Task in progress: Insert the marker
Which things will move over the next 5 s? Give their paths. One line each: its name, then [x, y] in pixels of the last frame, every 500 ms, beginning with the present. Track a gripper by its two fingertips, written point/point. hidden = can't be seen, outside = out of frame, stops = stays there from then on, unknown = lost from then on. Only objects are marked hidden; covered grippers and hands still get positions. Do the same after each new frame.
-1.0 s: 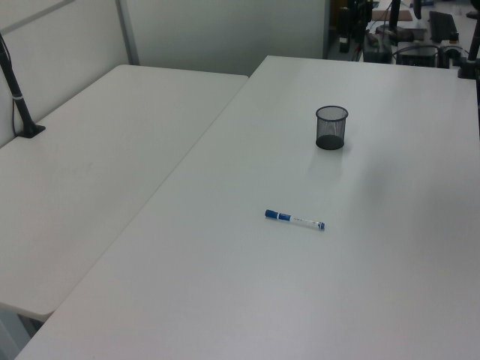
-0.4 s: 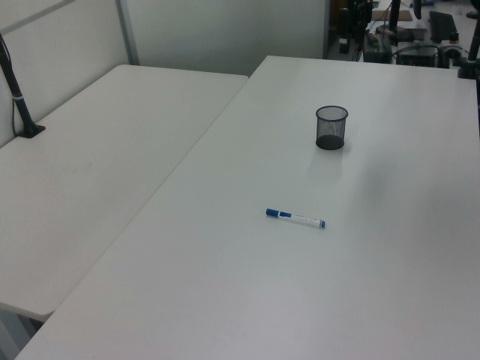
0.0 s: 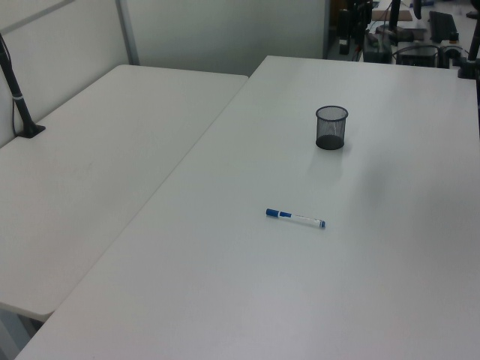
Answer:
blue and white marker: [295, 218] [295, 218] [295, 218] [295, 218] [296, 218] [296, 217] [290, 199] [296, 142] [320, 83] [326, 76] [320, 92]
gripper: [358, 45]/[343, 54] [345, 66]/[333, 78] [323, 117]/[314, 134] [299, 180]/[290, 200] [290, 205]/[283, 221] [284, 212]/[281, 217] [280, 209]/[277, 213] [278, 132]/[275, 135] [316, 71]/[313, 73] [317, 70]/[314, 72] [312, 85]/[309, 87]

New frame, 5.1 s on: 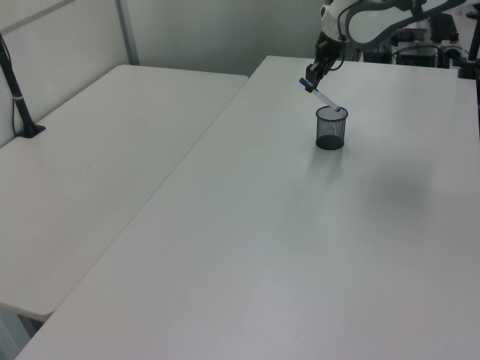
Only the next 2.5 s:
blue and white marker: [319, 94] [319, 105] [321, 106] [325, 115] [328, 120] [329, 121]
gripper: [311, 89]/[308, 91] [310, 98]/[307, 101] [311, 99]/[308, 101] [313, 99]/[308, 103] [323, 89]/[308, 101] [343, 70]/[328, 81]

